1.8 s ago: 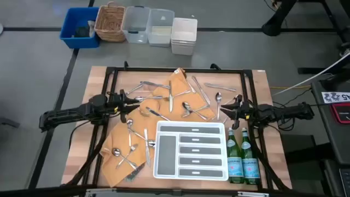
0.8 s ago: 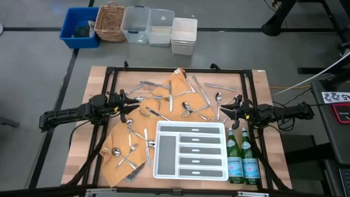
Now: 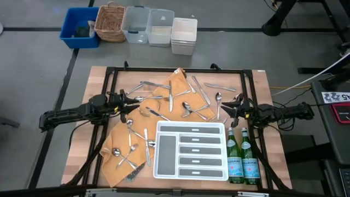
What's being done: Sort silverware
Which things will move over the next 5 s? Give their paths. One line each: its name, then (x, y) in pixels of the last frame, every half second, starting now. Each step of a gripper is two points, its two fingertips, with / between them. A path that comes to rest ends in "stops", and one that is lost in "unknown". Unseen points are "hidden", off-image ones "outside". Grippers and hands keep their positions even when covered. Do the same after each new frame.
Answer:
robot's left gripper: (140, 102)/(140, 106) (140, 102)/(140, 105) (136, 94)/(137, 97) (141, 101)/(141, 105) (141, 105)/(141, 109) (139, 105)/(139, 109) (139, 108)/(138, 111) (140, 110)/(139, 111) stops
robot's right gripper: (221, 106)/(222, 103) (224, 100)/(225, 98) (226, 96)/(227, 95) stops

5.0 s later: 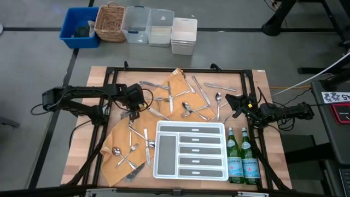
slim silver fork: hidden hidden hidden hidden hidden hidden hidden (150, 102) (168, 98) (188, 114) (195, 135)
robot's left gripper: (140, 109)/(140, 109) (139, 110)/(139, 110) (139, 109)/(140, 111) (140, 109)/(141, 111) (141, 108)/(142, 110) (143, 106)/(144, 108) (143, 105)/(144, 106) (147, 102)/(147, 102) (174, 93)/(174, 93) (197, 114)/(197, 115) (202, 135)/(202, 135)
robot's right gripper: (226, 96)/(226, 95) (226, 96)/(226, 95) (225, 96)/(226, 95) (225, 97)/(226, 95) (225, 97)/(226, 95) (225, 97)/(226, 95) (225, 97)/(226, 95) (225, 97)/(226, 95) (226, 95)/(227, 94) (231, 89)/(232, 89) (241, 81)/(242, 81)

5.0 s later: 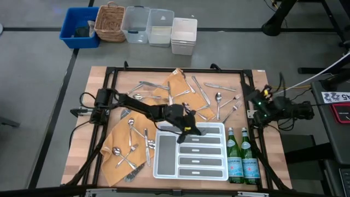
slim silver fork: (195, 135) (195, 138) (193, 137) (190, 136) stops
white cutlery tray: (191, 150) (191, 150) (187, 149) (184, 149) stops
robot's left gripper: (202, 135)/(202, 135) (201, 138)/(201, 138) (198, 138)/(198, 138) (197, 135)/(197, 135) (198, 135)/(197, 138) (205, 129)/(205, 132) (205, 126)/(204, 130) (203, 129)/(202, 132) (191, 123)/(191, 127) (190, 118)/(189, 121) (190, 118)/(189, 121)
robot's right gripper: (241, 81)/(242, 81) (244, 81)/(244, 81) (237, 89)/(238, 88) (234, 96)/(236, 92) (230, 99)/(233, 94) (228, 106)/(230, 100) (236, 113)/(234, 108) (232, 111)/(230, 106) (235, 116)/(233, 111) (233, 116)/(231, 111) (233, 116)/(233, 115)

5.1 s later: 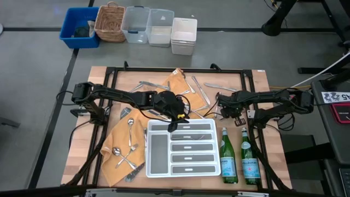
silver fork: (231, 112) (225, 111) (219, 109) (201, 123) (194, 133) (192, 135) (187, 135) stops
robot's left gripper: (190, 118)/(189, 122) (188, 118)/(188, 121) (161, 121)/(161, 124) (134, 126)/(136, 129) (133, 126)/(135, 128) (131, 130)/(134, 131) (126, 132)/(129, 133) (128, 126)/(131, 127) (130, 127)/(133, 127) (133, 127)/(134, 127) (134, 126)/(135, 126)
robot's right gripper: (233, 116)/(233, 115) (233, 111)/(233, 111) (222, 109)/(222, 109) (197, 123)/(197, 123) (192, 135)/(192, 134) (192, 136)/(191, 133) (193, 137)/(192, 133) (188, 134)/(187, 130) stops

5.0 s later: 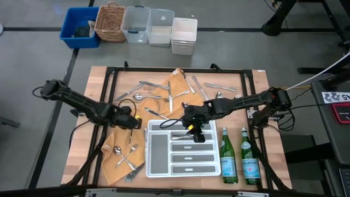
small silver spoon: (132, 130) (148, 124) (171, 125) (183, 135) (183, 140) (181, 143) (186, 146) (190, 146) stops
robot's left gripper: (134, 126)/(135, 126) (150, 124)/(150, 124) (175, 122)/(175, 122) (189, 133)/(189, 133) (188, 144)/(188, 145) stops
robot's right gripper: (187, 134)/(186, 130) (190, 131)/(190, 127) (215, 117)/(214, 113) (224, 100)/(224, 96) (219, 97)/(219, 93) (220, 104)/(218, 101) (219, 106)/(216, 103) (217, 107)/(215, 104) (219, 105)/(216, 103) stops

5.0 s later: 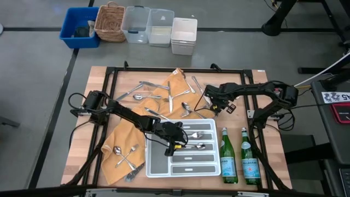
silver spoon: (217, 105) (218, 104) (218, 104) (214, 100) (210, 99) (203, 112) (196, 126) (190, 137) (189, 140) (188, 144) (188, 147)
robot's left gripper: (187, 143)/(186, 147) (187, 143)/(186, 147) (188, 141)/(187, 144) (184, 131)/(184, 134) (168, 121)/(168, 124) (156, 111)/(157, 114) (149, 101)/(151, 103) (149, 97)/(150, 99) (149, 95)/(150, 97) (150, 94)/(151, 96) (150, 89)/(151, 91)
robot's right gripper: (220, 104)/(217, 102) (222, 105)/(220, 102) (221, 105)/(221, 104) (222, 102)/(222, 102) (219, 95)/(219, 95) (207, 112)/(207, 112) (195, 128)/(195, 128) (192, 141)/(192, 141) (191, 146)/(191, 145) (192, 147)/(191, 144) (195, 148)/(195, 145)

